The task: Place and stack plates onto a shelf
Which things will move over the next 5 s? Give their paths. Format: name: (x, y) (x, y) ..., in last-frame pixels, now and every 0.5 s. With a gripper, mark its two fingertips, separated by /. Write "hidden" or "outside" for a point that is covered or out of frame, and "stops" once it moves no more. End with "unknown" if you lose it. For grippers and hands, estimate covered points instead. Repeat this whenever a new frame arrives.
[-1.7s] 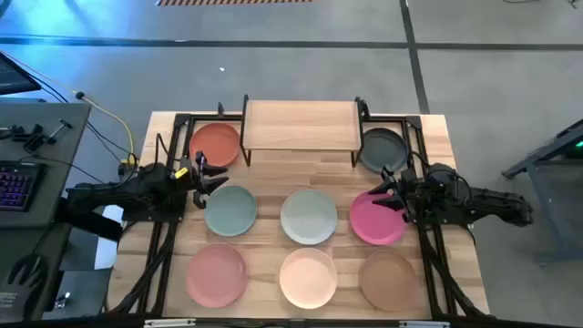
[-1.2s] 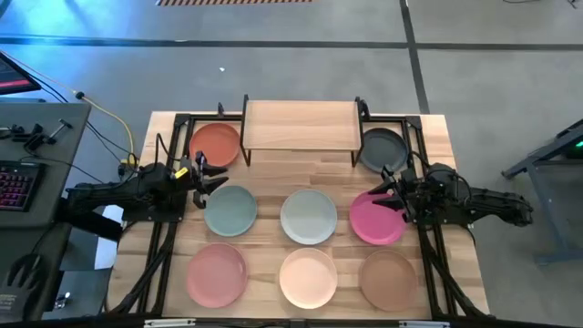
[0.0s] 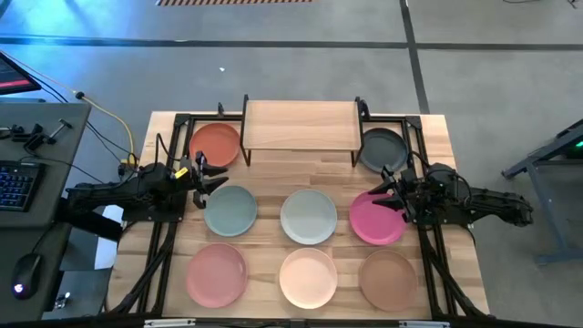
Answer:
robot's left gripper: (228, 171)/(229, 178) (228, 170)/(229, 178) (228, 169)/(228, 176) (224, 161)/(224, 168) (202, 144)/(198, 148) (206, 136)/(205, 142) (208, 133)/(209, 140) (208, 141)/(211, 147) (217, 154)/(221, 160) (220, 170)/(225, 176) (215, 180)/(219, 186)
robot's right gripper: (372, 202)/(369, 195) (372, 202)/(369, 195) (372, 202)/(369, 195) (372, 202)/(369, 195) (372, 188)/(369, 181) (397, 170)/(393, 163) (418, 142)/(414, 136) (416, 132)/(416, 126) (376, 138)/(378, 132) (360, 146)/(363, 140) (360, 146)/(362, 141)

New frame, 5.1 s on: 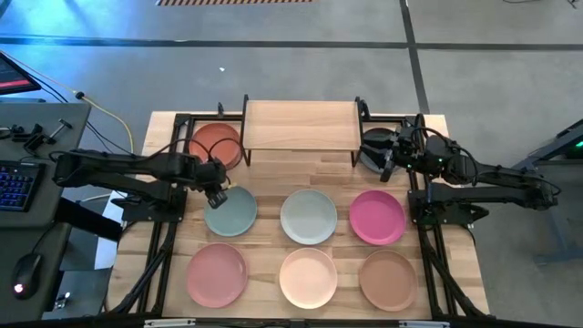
teal plate: (230, 210) (230, 210) (230, 210) (230, 210) (230, 211) (234, 212) (239, 212) (244, 211) (257, 192) (265, 166) (270, 140)
robot's left gripper: (216, 182)/(220, 188) (215, 186)/(219, 192) (215, 186)/(219, 192) (214, 187)/(219, 192) (217, 188)/(220, 193) (219, 192)/(219, 193) (225, 192)/(225, 192) (228, 193)/(228, 193) (240, 176)/(240, 176) (239, 130)/(239, 130) (242, 91)/(242, 91)

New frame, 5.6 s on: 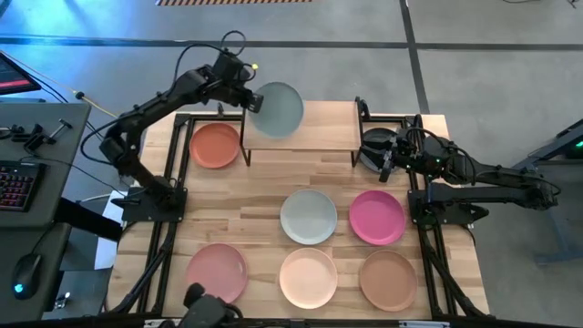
teal plate: (276, 109) (275, 118) (273, 119) (273, 122) stops
robot's left gripper: (253, 100)/(253, 100) (252, 107)/(252, 107) (251, 108)/(251, 108) (249, 106)/(251, 107) (257, 100)/(259, 102) (260, 106)/(262, 108) (266, 120)/(267, 122) (265, 128)/(266, 130) stops
robot's right gripper: (360, 147)/(362, 142) (359, 148)/(362, 143) (359, 148)/(362, 143) (359, 149)/(362, 143) (361, 145)/(365, 140) (370, 155)/(374, 150) (375, 151)/(379, 145) (375, 166)/(378, 160) (372, 170)/(375, 164) stops

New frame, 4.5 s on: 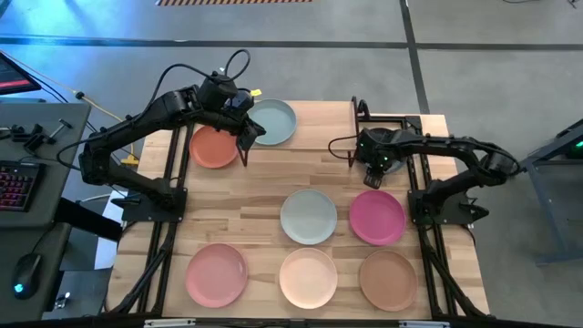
robot's right gripper: (371, 174)/(373, 168) (371, 171)/(372, 168) (373, 169)/(373, 169) (377, 169)/(377, 169) (376, 166)/(376, 166) (382, 169)/(382, 169) (382, 176)/(384, 171) (374, 179)/(375, 172) (369, 176)/(370, 170) (375, 178)/(376, 171) (384, 182)/(386, 176)

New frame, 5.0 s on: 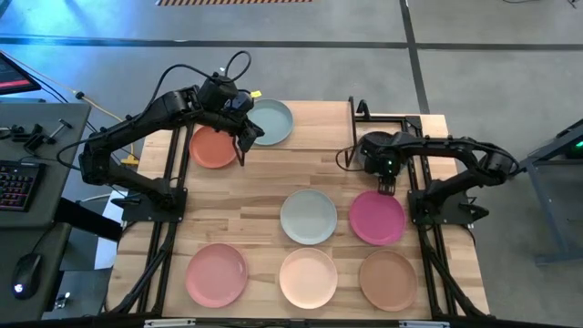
dark gray plate: (379, 153) (379, 153) (379, 151) (380, 148) (382, 143) (386, 137) (388, 126) (382, 96) (363, 90) (335, 104) (318, 117)
robot's left gripper: (262, 131)/(263, 133) (262, 131)/(263, 133) (262, 130)/(264, 132) (262, 130)/(264, 132) (262, 130)/(264, 132) (262, 130)/(264, 132) (262, 130)/(264, 132) (262, 130)/(264, 132) (262, 131)/(263, 133) (253, 139)/(254, 141) (253, 140)/(254, 142)
robot's right gripper: (384, 182)/(386, 176) (385, 181)/(386, 174) (378, 173)/(380, 167) (381, 171)/(382, 168) (383, 168)/(383, 168) (384, 161)/(384, 161) (384, 149)/(384, 149) (381, 118)/(381, 118) (355, 105)/(355, 105) (333, 127)/(333, 127) (330, 138)/(330, 138)

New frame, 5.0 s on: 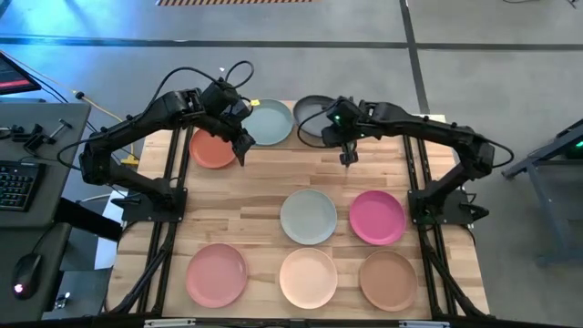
pale blue-gray plate: (309, 217) (309, 217) (309, 217) (309, 217) (309, 217) (309, 217) (308, 216) (307, 215) (305, 217) (302, 217) (298, 184)
robot's left gripper: (253, 140)/(254, 142) (253, 140)/(254, 142) (253, 140)/(254, 142) (258, 149)/(259, 150) (274, 167)/(275, 169) (276, 185)/(277, 187) (282, 198)/(283, 199) (285, 202)/(286, 204) (284, 205)/(285, 205) (288, 204)/(288, 204) (287, 176)/(287, 176)
robot's right gripper: (330, 138)/(330, 138) (333, 138)/(333, 138) (335, 140)/(334, 136) (340, 141)/(339, 136) (346, 151)/(346, 146) (343, 159)/(343, 154) stops

